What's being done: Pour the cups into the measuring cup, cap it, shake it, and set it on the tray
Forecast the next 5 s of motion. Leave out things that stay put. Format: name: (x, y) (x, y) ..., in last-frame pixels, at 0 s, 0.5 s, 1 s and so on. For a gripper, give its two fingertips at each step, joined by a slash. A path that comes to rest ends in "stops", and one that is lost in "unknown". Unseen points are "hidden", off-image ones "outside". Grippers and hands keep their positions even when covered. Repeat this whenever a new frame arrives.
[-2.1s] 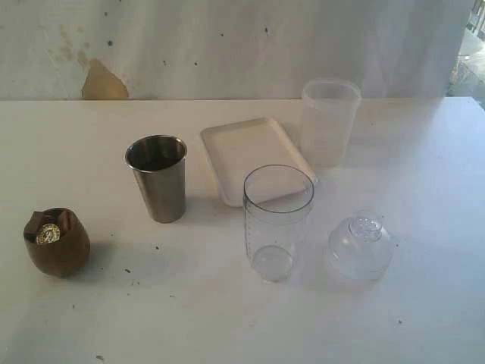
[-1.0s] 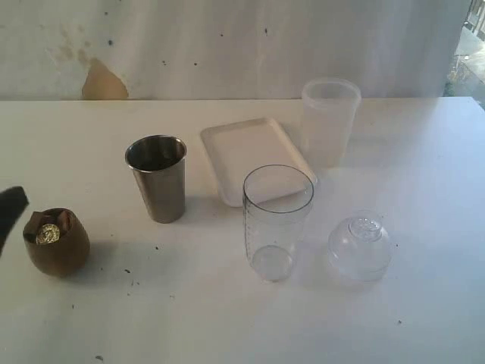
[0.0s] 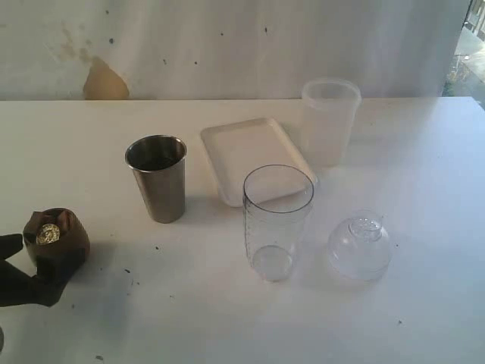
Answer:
brown wooden cup: (58, 243) (58, 243) (58, 243) (58, 242) (62, 241) (60, 210) (80, 144) (155, 89) (203, 97) (232, 116) (246, 119)
gold coins: (48, 234) (48, 234) (48, 234) (48, 234) (52, 233) (49, 203) (67, 135) (144, 80) (195, 88) (226, 108) (239, 113)
brown blocks: (48, 225) (48, 225) (48, 225) (49, 225) (54, 223) (51, 192) (72, 122) (153, 67) (204, 77) (235, 98) (251, 105)
robot's left gripper: (17, 243)/(79, 255) (33, 245)/(91, 258) (40, 230)/(96, 246) (42, 233)/(97, 246) (42, 234)/(97, 247) (68, 234)/(105, 246) (78, 137)/(119, 149) (165, 93)/(210, 114) (208, 112)/(249, 133) (224, 107)/(262, 132) (242, 114)/(273, 150)

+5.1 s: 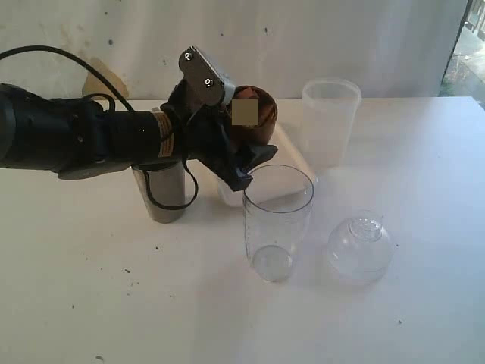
brown wooden cup: (249, 120) (253, 124) (254, 124) (258, 116) (262, 124) (267, 129) (278, 139) (281, 145) (279, 140) (278, 137) (280, 136)
clear measuring cup: (277, 222) (277, 222) (277, 222) (277, 222) (277, 222) (277, 223) (280, 229) stops
gold coins: (242, 115) (246, 125) (250, 129) (254, 123) (258, 133) (264, 144) (278, 182) (270, 269) (270, 266) (270, 259) (272, 252)
brown blocks: (254, 106) (259, 115) (261, 118) (267, 111) (271, 119) (271, 127) (284, 144) (286, 164) (284, 214) (281, 255) (280, 266)
robot's left gripper: (243, 114)/(274, 152) (247, 109)/(270, 156) (250, 107)/(268, 158) (258, 86)/(275, 139) (266, 97)/(274, 153) (268, 99)/(272, 156) (284, 105)/(279, 163) (299, 110)/(283, 165) (300, 108)/(279, 160) (299, 101)/(276, 150) (303, 101)/(276, 148)

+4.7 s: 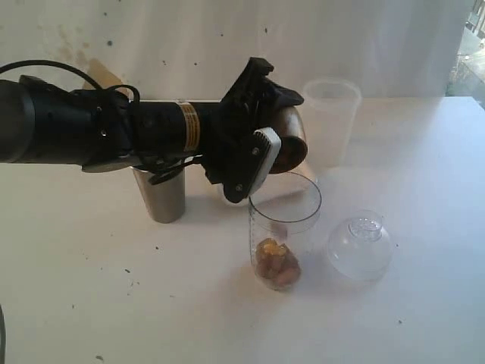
brown wooden cup: (278, 136) (281, 135) (284, 139) (282, 141) (291, 144) (307, 89) (308, 82) (336, 72) (341, 107) hidden (26, 32)
robot's left gripper: (300, 100)/(276, 149) (308, 98)/(279, 143) (315, 105)/(281, 145) (312, 109)/(276, 146) (329, 114)/(287, 143) (309, 52)/(311, 115) (300, 65)/(336, 114) (355, 43)/(371, 123) (371, 81)/(362, 165) outside/(261, 19) (24, 41)/(77, 46)

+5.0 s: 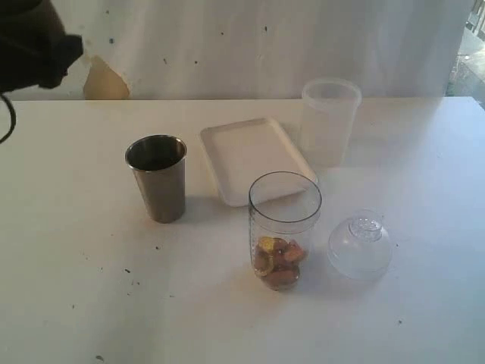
brown wooden cup: (26, 32) (45, 117) (59, 160) (68, 174) (71, 180) stops
robot's left gripper: (24, 41)/(77, 46) (44, 139)/(86, 139) (55, 167)/(94, 168) (57, 170)/(99, 172) (54, 150)/(97, 153) (41, 90)/(63, 91) outside (20, 109)/(76, 138) (86, 168)/(136, 202) (106, 175)/(154, 200) (130, 165)/(172, 190)

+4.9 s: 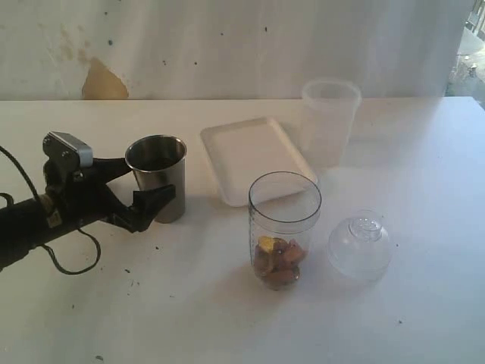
stainless steel cup: (158, 177) (158, 177) (160, 176) (162, 175) (170, 167) (203, 138) (238, 116) (249, 119) (253, 125) (256, 127) (259, 130)
robot's left gripper: (128, 166)/(170, 191) (147, 157)/(187, 183) (150, 150)/(191, 175) (154, 145)/(193, 169) (167, 154)/(195, 175) (167, 98)/(196, 121) (247, 87)/(277, 124) (257, 96)/(277, 148) (258, 96)/(273, 152) (260, 95)/(273, 153) (268, 97)/(276, 157)

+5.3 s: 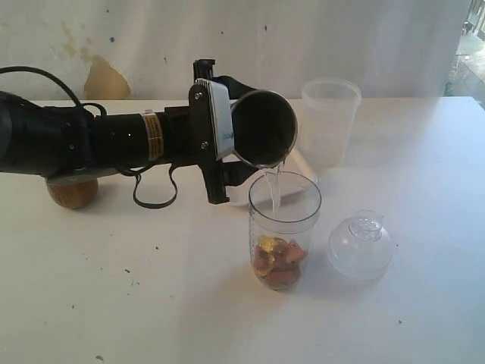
stainless steel cup: (259, 131) (259, 132) (259, 132) (258, 132) (256, 130) (257, 126) (190, 99) (149, 135) (152, 146) stops
gold coins: (266, 253) (266, 250) (267, 245) (268, 243) (273, 250) (279, 262) (286, 269) (286, 269) (284, 271) stops
brown blocks: (280, 264) (281, 263) (281, 260) (281, 257) (281, 252) (281, 245) (280, 240) stops
robot's left gripper: (269, 97)/(275, 157) (271, 96)/(273, 157) (272, 96)/(271, 156) (273, 97)/(267, 155) (271, 92)/(264, 148) (268, 89)/(267, 148) (188, 78)/(227, 94) (138, 117)/(175, 124) (140, 129)/(176, 135) (135, 127)/(183, 135) (137, 88)/(187, 99)

